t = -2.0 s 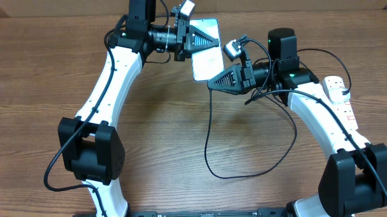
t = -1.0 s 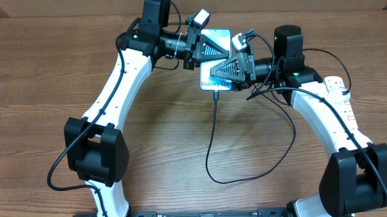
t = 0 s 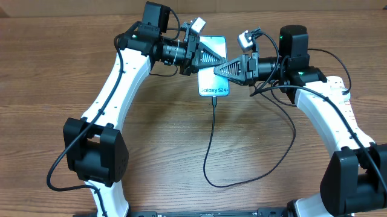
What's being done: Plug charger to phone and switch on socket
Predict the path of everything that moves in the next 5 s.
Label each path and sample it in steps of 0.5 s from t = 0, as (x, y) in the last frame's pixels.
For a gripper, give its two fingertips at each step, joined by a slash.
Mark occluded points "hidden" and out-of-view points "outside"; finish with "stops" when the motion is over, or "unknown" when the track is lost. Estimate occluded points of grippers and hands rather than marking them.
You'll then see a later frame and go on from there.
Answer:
Galaxy smartphone: (213, 66) (213, 65) (225, 85) (224, 92) (211, 95) (208, 97) (202, 100) (197, 102) (196, 104) stops
robot's left gripper: (222, 62)/(222, 62) (217, 69)/(227, 56) (190, 77)/(211, 64) (156, 79)/(183, 71) (140, 80)/(168, 72) stops
robot's right gripper: (216, 72)/(216, 72) (216, 72)/(216, 72) (229, 91)/(229, 91) (225, 98)/(225, 98) (210, 102)/(210, 102) (211, 100)/(211, 100) (203, 104)/(203, 104) (199, 106)/(200, 106) (197, 107)/(201, 107) (195, 109)/(205, 109) (196, 108)/(207, 109)

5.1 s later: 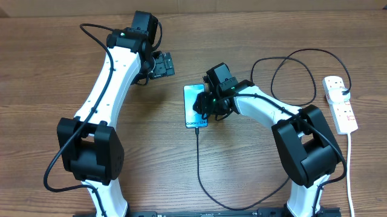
robot's right gripper: (196, 108)/(208, 108) (218, 94)/(233, 96) (239, 95)/(264, 104) (251, 100)/(253, 101) (268, 100)/(268, 100) (303, 96)/(303, 96) (336, 102)/(336, 103) (349, 95)/(352, 100) (363, 97)/(371, 112) (379, 85)/outside (372, 100)/outside

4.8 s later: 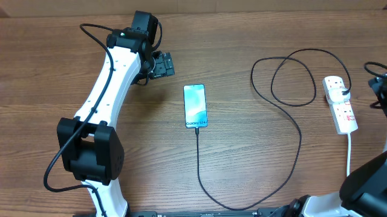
robot's right gripper: (383, 91)/outside (360, 105)/(381, 129) (353, 107)/(373, 129) (351, 104)/(370, 126) (350, 104)/(369, 126) (349, 104)/(369, 126) (346, 105)/(366, 127) (343, 106)/(364, 128) (364, 99)/(384, 124) (358, 103)/(376, 127) (356, 104)/(374, 127)

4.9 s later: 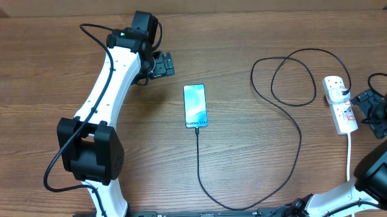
robot's right gripper: (356, 104)/(374, 127) (355, 104)/(373, 128) (354, 106)/(373, 129) (353, 106)/(372, 130) (353, 107)/(371, 131) (352, 108)/(370, 132) (355, 105)/(374, 127) (351, 103)/(371, 125) (352, 102)/(372, 123) (350, 102)/(370, 124) (348, 105)/(367, 126)

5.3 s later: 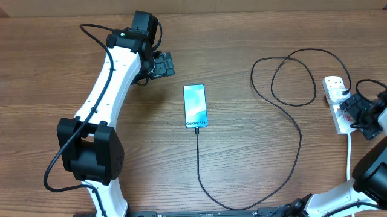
robot's right gripper: (344, 108)/(362, 128) (347, 107)/(363, 125) (322, 110)/(335, 121) (302, 107)/(318, 118) (295, 104)/(320, 118) stops

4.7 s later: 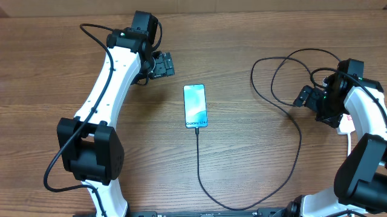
robot's right gripper: (295, 104)/(320, 118) (297, 101)/(322, 115) (314, 85)/(342, 101) (321, 83)/(351, 99) (299, 84)/(332, 93) (288, 87)/(322, 92) (286, 98)/(319, 104) (272, 124)/(301, 130) (269, 114)/(296, 118) (265, 113)/(291, 112) (265, 115)/(291, 111)

